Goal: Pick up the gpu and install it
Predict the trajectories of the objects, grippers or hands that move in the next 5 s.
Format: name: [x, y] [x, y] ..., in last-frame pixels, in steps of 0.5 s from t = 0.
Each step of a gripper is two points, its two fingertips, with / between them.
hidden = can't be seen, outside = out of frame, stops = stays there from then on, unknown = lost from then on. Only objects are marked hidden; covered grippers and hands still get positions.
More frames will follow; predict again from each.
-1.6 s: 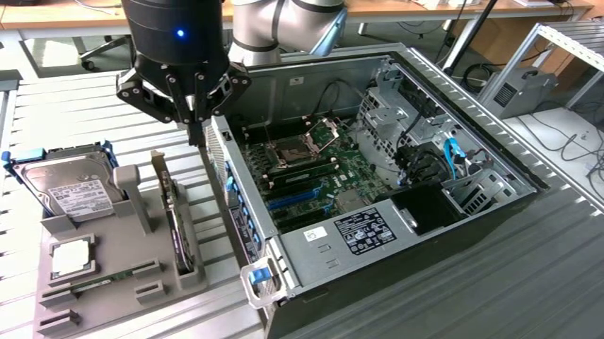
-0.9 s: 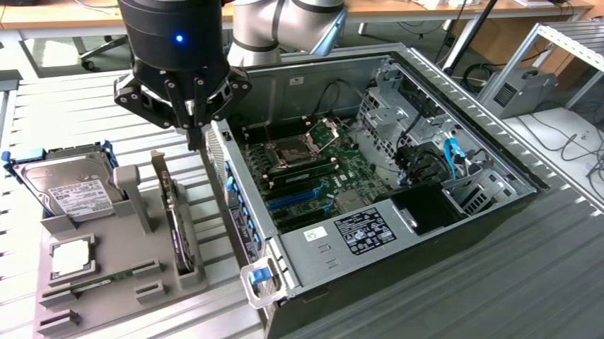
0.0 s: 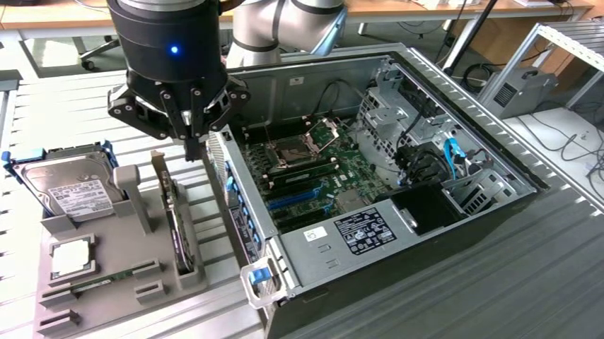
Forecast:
gripper: [195, 155]/[194, 155] [193, 159]/[192, 159] [189, 162]/[189, 162] [189, 162]/[189, 162] [189, 162]/[189, 162] [190, 162]/[188, 163] [201, 160]/[177, 164] stops

